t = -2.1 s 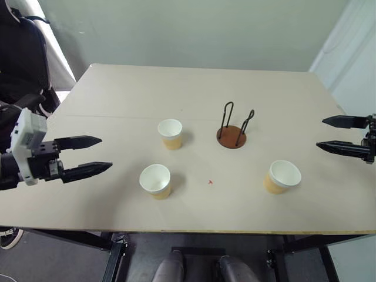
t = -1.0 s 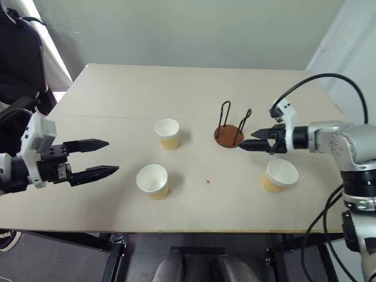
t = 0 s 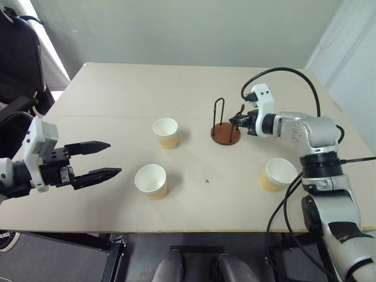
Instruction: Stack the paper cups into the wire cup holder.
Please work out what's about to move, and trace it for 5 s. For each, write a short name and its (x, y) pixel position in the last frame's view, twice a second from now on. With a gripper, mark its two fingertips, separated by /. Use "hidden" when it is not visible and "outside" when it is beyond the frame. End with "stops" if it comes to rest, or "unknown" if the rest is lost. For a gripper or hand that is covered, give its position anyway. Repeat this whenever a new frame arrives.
wire cup holder with wooden base: (227, 125) (219, 158) (206, 175) (201, 176) (205, 177) (205, 177) (205, 177) (205, 177) (205, 177) (205, 177) (209, 177)
yellow paper cup: (278, 175) (278, 175) (273, 173) (271, 172) (277, 175) (277, 175) (278, 177) (237, 155) (206, 146) (204, 170) (209, 170)
left gripper: (110, 145)/(122, 169) (112, 144)/(122, 169) (114, 144)/(124, 169) (115, 144)/(125, 169) (134, 124)/(139, 157) (150, 142)/(149, 177) (146, 145)/(147, 180) (146, 146)/(147, 180) (144, 146)/(147, 180) (142, 146)/(146, 180) (142, 167)/(139, 202)
right gripper: (233, 119)/(229, 120) (229, 150)/(227, 153) (220, 167)/(216, 175) (218, 172)/(211, 184) (256, 153)/(251, 180) (280, 172)/(277, 200) (274, 180)/(271, 186) (241, 152)/(238, 161) (215, 137)/(213, 149) (211, 146)/(214, 163) (267, 132)/(273, 164)

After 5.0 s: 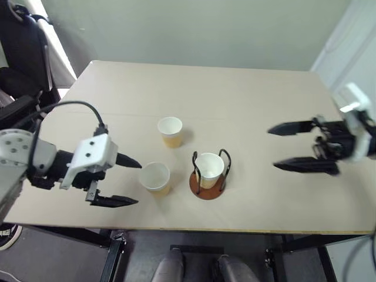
yellow paper cup: (209, 170) (203, 170) (205, 171) (208, 171) (210, 171) (212, 170) (213, 170) (213, 170) (217, 169) stops
yellow paper cup: (155, 179) (150, 182) (168, 169) (189, 154) (211, 139) (212, 147) (214, 156) (214, 165) (219, 164) stops
yellow paper cup: (170, 132) (164, 133) (167, 133) (169, 133) (172, 133) (172, 133) (172, 133) (173, 133) (178, 132) (180, 127) (190, 96)
left gripper: (142, 167)/(139, 202) (154, 184)/(147, 215) (168, 176)/(165, 196) (187, 159)/(186, 175) (206, 143)/(208, 153) (209, 146)/(201, 162) (206, 142)/(191, 163) (176, 117)/(170, 143) (179, 125)/(177, 147) (187, 124)/(187, 133) (189, 100)/(191, 103)
right gripper: (267, 132)/(273, 164) (267, 138)/(271, 176) (269, 138)/(271, 177) (270, 140)/(270, 179) (270, 141)/(269, 182) (271, 144)/(269, 184) (271, 146)/(269, 184) (269, 143)/(266, 181) (266, 143)/(264, 182) (265, 146)/(263, 186) (267, 145)/(264, 183)

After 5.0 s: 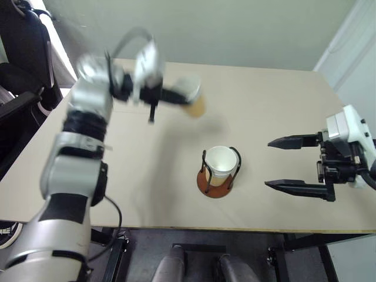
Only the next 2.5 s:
yellow paper cup: (190, 96) (211, 106) (216, 148) (219, 157) (216, 160) (215, 159)
left gripper: (189, 100)/(191, 103) (208, 109)/(210, 115) (215, 147)/(213, 155) (220, 140)/(211, 156) (197, 117)/(190, 148) (128, 144)/(130, 168)
right gripper: (267, 145)/(264, 183) (271, 147)/(268, 186) (275, 149)/(272, 189) (275, 149)/(272, 188) (283, 146)/(282, 182) (316, 142)/(316, 169)

